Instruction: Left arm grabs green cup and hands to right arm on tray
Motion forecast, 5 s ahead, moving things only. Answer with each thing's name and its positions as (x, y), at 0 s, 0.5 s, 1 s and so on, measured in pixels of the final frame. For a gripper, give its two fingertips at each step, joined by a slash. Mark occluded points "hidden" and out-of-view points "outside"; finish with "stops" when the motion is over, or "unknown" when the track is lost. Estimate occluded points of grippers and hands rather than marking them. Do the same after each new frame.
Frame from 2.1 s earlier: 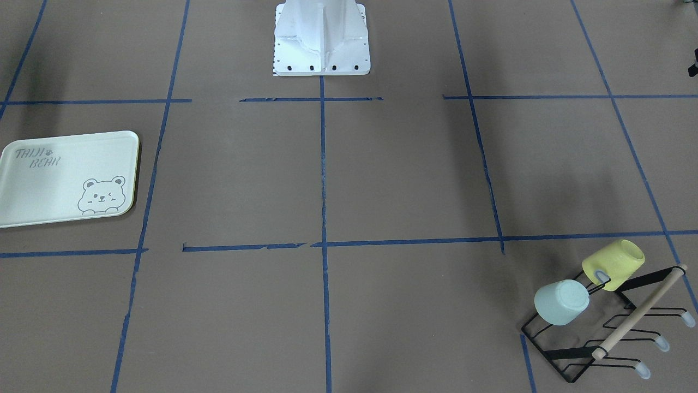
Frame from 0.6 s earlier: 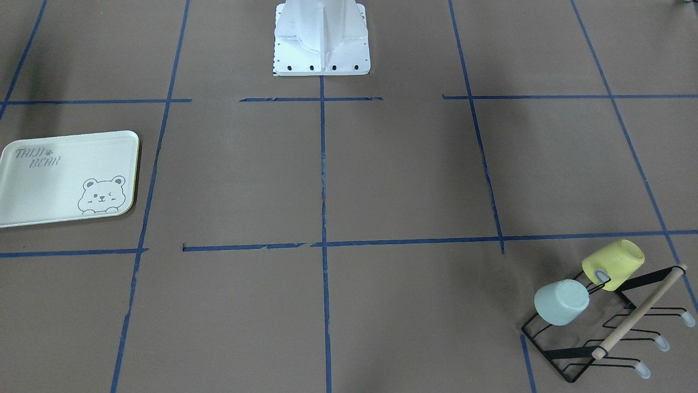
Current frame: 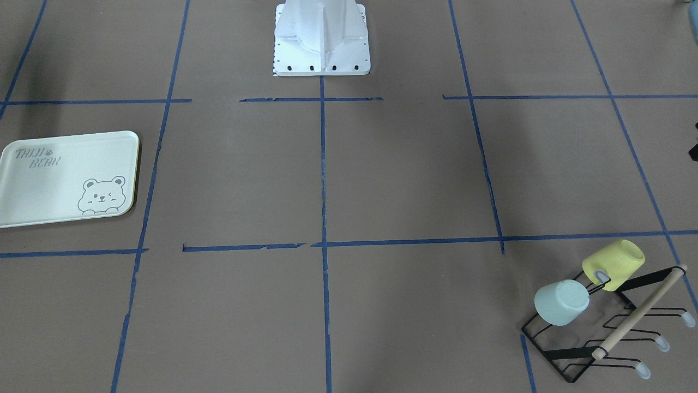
pale green cup: (562, 302) (562, 302) (562, 302) (562, 302) (562, 302) (562, 302) (562, 302) (562, 302) (569, 296) (583, 273) (532, 249)
robot's left gripper: outside/(697, 157) (682, 208)/(630, 203) (638, 258)/(586, 255) (612, 292)/(561, 292) (599, 305)/(550, 307) (592, 306)/(544, 307) (593, 304)/(544, 305) (591, 303)/(545, 305) (591, 302)/(556, 303) (619, 260)/(578, 263) (574, 232)/(541, 237)

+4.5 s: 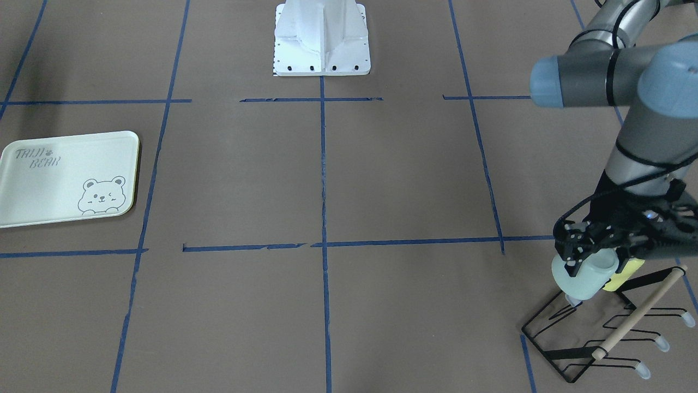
pale green cup: (583, 273) (531, 249) (478, 225) (428, 197) (389, 151) (351, 106) (315, 64) (311, 54) (307, 44) (303, 34) (303, 35)
robot's left gripper: (619, 259)/(578, 262) (572, 231)/(539, 237) (495, 214)/(469, 218) (421, 184)/(401, 185) (369, 143)/(353, 138) (339, 102)/(328, 90) (327, 70)/(320, 57) (322, 54)/(315, 40) (319, 50)/(312, 36) stops
robot's right gripper: outside outside outside (60, 142)/(28, 155) (147, 108)/(130, 131) (207, 58)/(202, 92) (254, 14)/(258, 54) outside/(277, 41) outside/(283, 41) (291, 1)/(294, 43) (300, 13)/(301, 36)

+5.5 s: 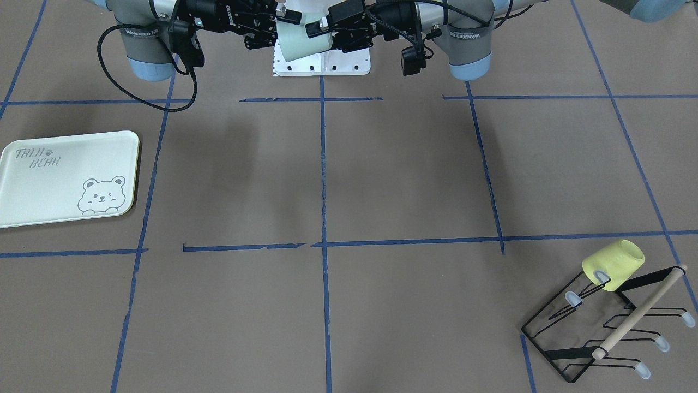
pale green cup: (303, 37) (303, 37) (300, 48) (296, 60) (261, 124) (193, 162) (94, 166) (15, 170) (3, 172) (20, 170) (37, 168)
robot's left gripper: (316, 46)/(309, 32) (316, 47)/(309, 32) (326, 60)/(316, 41) (352, 117)/(339, 106) (421, 178)/(392, 178) (524, 190)/(485, 191) (641, 176)/(594, 171) outside/(679, 133) outside stops
robot's right gripper: (302, 19)/(302, 33) (302, 21)/(302, 32) (302, 26)/(302, 28) (298, 42)/(298, 44) (284, 115)/(284, 116) (212, 174)/(211, 174) (103, 169)/(101, 170) (21, 162)/(19, 162) (6, 165)/(4, 165) (36, 172)/(34, 173) (59, 169)/(57, 169)

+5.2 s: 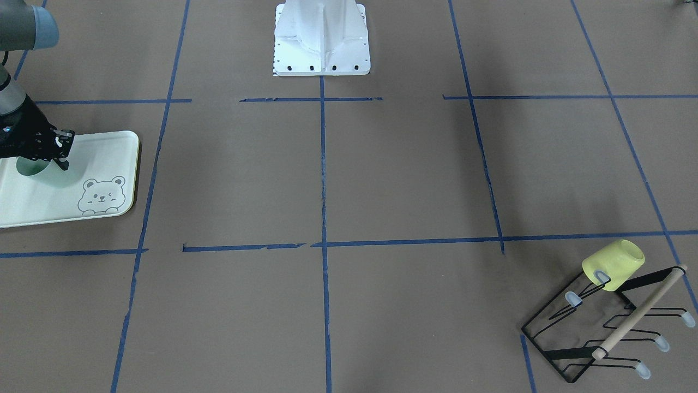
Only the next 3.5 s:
robot's right gripper: (63, 168)/(60, 168) (76, 163)/(48, 167) (25, 149)/outside outside outside stops

